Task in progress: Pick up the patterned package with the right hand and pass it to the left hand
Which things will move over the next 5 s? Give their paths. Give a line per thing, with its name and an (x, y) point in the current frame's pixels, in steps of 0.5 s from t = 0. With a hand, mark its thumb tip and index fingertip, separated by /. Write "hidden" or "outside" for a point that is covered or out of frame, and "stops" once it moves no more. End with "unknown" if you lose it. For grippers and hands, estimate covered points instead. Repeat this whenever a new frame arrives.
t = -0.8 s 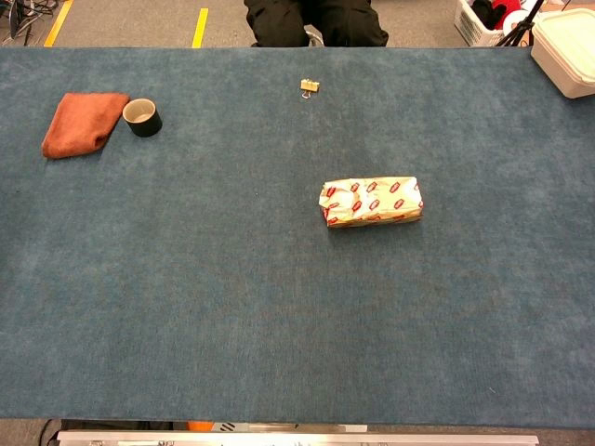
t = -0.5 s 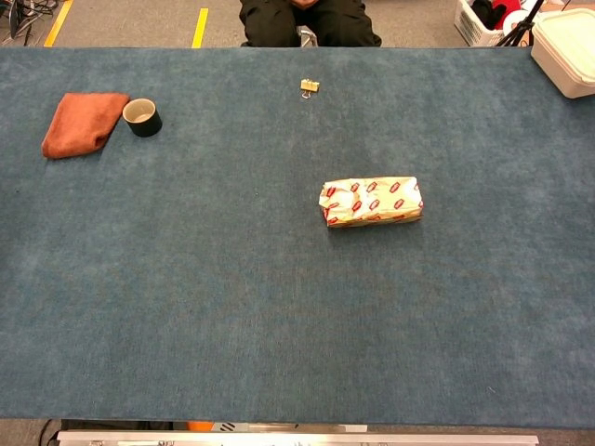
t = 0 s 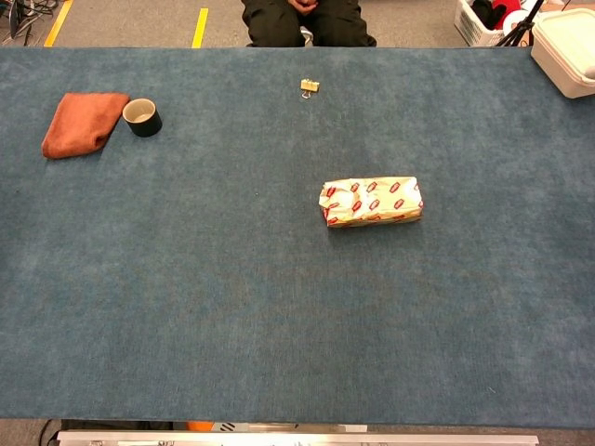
gold package with red pattern: (371, 202) (371, 202) (371, 202) (371, 202) (371, 202) (367, 196) (349, 174) (315, 152) (264, 140) (217, 136) (184, 138)
left robot hand: outside outside outside outside outside outside outside outside (6, 135)/(34, 94) (23, 146)/(52, 111) (46, 156)/(74, 128)
right robot hand: outside (481, 207)/(435, 134) (447, 219)/(403, 153) (414, 228)/(373, 169) (404, 224)/(368, 172) (396, 215)/(371, 174) (378, 193)/(354, 151) (345, 172)/(321, 126) (300, 159)/(271, 110) (261, 152)/(225, 103) (231, 151)/(191, 104)

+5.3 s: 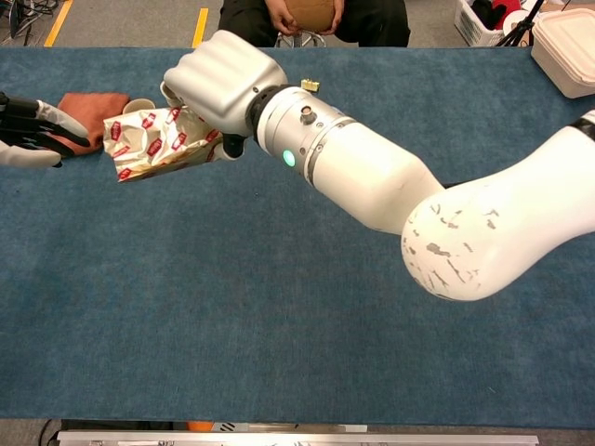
gold package with red pattern: (168, 140) (138, 143) (130, 141) (118, 143) (109, 149) (107, 151) (105, 151) (112, 157) (115, 183) (102, 180) (95, 169)
left robot hand: (58, 159)/(86, 135) (68, 155)/(86, 130) (74, 159)/(86, 130) (82, 156)/(84, 130) (91, 161)/(82, 138) (91, 162)/(82, 139) (91, 162)/(80, 142) (90, 169)/(80, 150) (87, 175)/(81, 149) (81, 165)/(73, 140) (75, 154)/(68, 130)
right robot hand: (216, 152)/(175, 106) (191, 151)/(143, 107) (180, 149)/(134, 106) (169, 151)/(121, 110) (161, 155)/(112, 114) (162, 159)/(112, 117) (168, 160)/(94, 90) (178, 158)/(94, 75) (217, 145)/(130, 49) (287, 135)/(211, 38) (322, 141)/(250, 44)

